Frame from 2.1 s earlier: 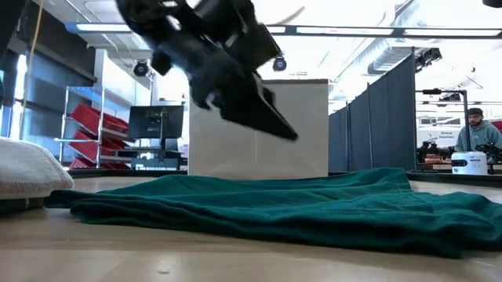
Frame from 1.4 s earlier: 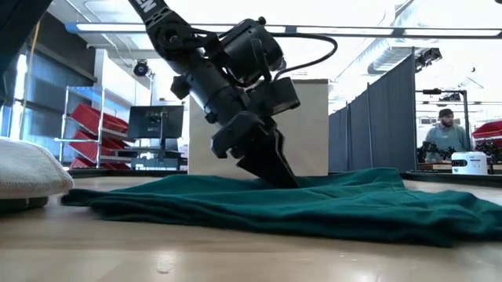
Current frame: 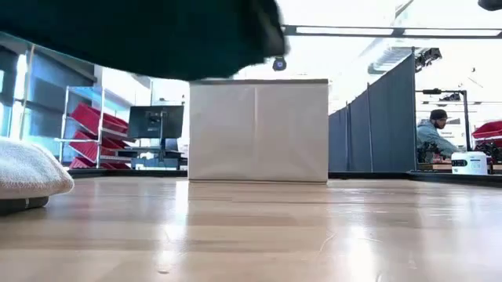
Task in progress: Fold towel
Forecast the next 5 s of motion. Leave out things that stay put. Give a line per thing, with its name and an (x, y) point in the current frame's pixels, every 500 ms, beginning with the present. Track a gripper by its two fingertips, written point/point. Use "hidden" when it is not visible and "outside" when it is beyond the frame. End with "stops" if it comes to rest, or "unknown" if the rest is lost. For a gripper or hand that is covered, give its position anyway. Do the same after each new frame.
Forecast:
dark green towel: (133, 27) hidden hidden hidden hidden (4, 77) (5, 84) (4, 92) (12, 80) (27, 128) (20, 96)
folded white towel: (27, 171) (27, 171) (27, 171) (27, 171) (27, 171) (27, 171) (25, 169) (19, 162) (17, 164) (8, 175) (12, 176)
folded dark grey towel: (20, 204) (20, 204) (20, 204) (20, 204) (20, 204) (20, 204) (19, 203) (12, 199) (12, 200) (2, 204) (4, 208)
robot's right gripper: (486, 2)/(486, 2) (486, 1)/(486, 1) (486, 1)/(486, 1) outside outside outside outside/(133, 16) outside/(11, 100) outside (85, 134)/(85, 135) outside/(96, 32)

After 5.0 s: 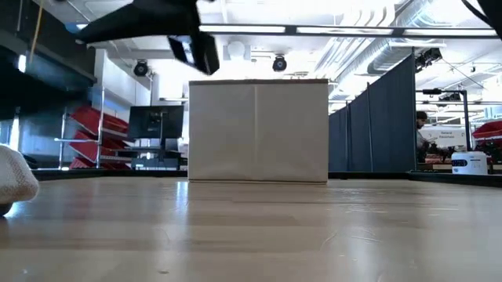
dark green towel: (20, 96) (27, 149) (26, 147) (26, 149) (27, 153) (28, 157) stops
robot's left gripper: outside outside outside outside outside outside outside outside (173, 42)/(173, 42) (161, 36)/(161, 36) (147, 45)/(147, 45)
robot's right gripper: outside/(96, 32) outside outside outside outside outside outside outside (324, 42)/(324, 42) (368, 34)/(368, 34) (370, 59)/(370, 59)

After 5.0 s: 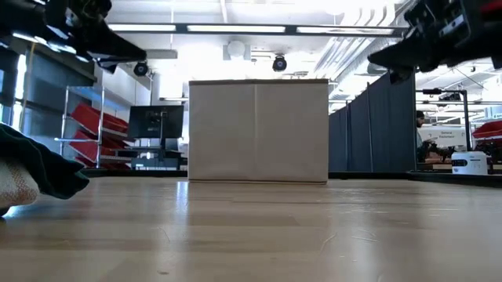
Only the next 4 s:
robot's left gripper: (147, 45)/(147, 45) (134, 56)/(134, 56) (126, 52)/(126, 52) (132, 66)/(132, 66) stops
robot's right gripper: (370, 59)/(370, 59) (387, 55)/(387, 55) (402, 57)/(402, 57) (394, 62)/(394, 62) (398, 70)/(398, 70) stops

